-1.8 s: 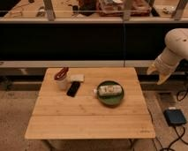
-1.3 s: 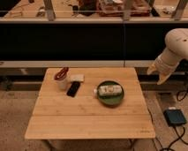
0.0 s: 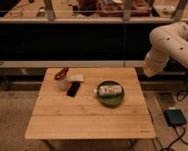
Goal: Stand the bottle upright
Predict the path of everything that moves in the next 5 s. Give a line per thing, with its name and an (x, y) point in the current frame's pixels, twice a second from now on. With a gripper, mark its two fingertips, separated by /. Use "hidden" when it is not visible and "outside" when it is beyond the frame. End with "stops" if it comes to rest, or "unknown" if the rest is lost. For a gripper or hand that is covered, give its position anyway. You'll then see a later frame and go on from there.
robot's right gripper: (149, 76)/(144, 72) (147, 75)/(142, 71) (145, 72)/(140, 69) (141, 67)/(133, 64) (145, 73)/(128, 61) (144, 76)/(130, 61) (140, 75)/(125, 60) (132, 77)/(117, 63) (121, 82)/(108, 68) (115, 87)/(101, 73) (116, 95)/(104, 82)

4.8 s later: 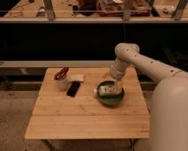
clear plastic bottle with white cap: (108, 91) (108, 91) (108, 91) (108, 91) (108, 91) (108, 91) (108, 91) (110, 88) (111, 84) (112, 81) (113, 78)
robot's right gripper: (115, 91)/(103, 78) (115, 96)/(104, 83) (114, 90)/(103, 77) (111, 93)/(101, 80) (108, 94)/(98, 80) (106, 96)/(97, 82) (104, 96)/(97, 86) (102, 90)/(101, 89) (103, 87)/(101, 85) (105, 80)/(102, 78) (110, 75)/(107, 73)

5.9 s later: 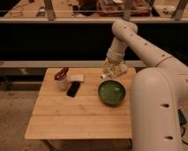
clear plastic bottle with white cap: (115, 72) (109, 74) (106, 73) (98, 84) (91, 95) (89, 98) (89, 100) (89, 101) (89, 103) (88, 105) (90, 108)
robot's right gripper: (108, 75)/(105, 73) (105, 76)/(102, 73) (102, 76)/(99, 72) (99, 82)/(96, 79) (89, 92)/(86, 88) (80, 104)/(80, 99) (80, 102)/(79, 97) (80, 107)/(78, 96) (88, 107)/(85, 94) (90, 108)/(86, 91) (90, 105)/(88, 96)

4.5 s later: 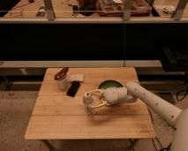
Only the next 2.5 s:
clear plastic bottle with white cap: (88, 105) (90, 108) (93, 107) stops
robot's right gripper: (90, 108)/(86, 91) (90, 105)/(88, 96) (93, 101)/(93, 100) (93, 98)/(93, 97) (95, 98)/(94, 96) (95, 103)/(94, 91)

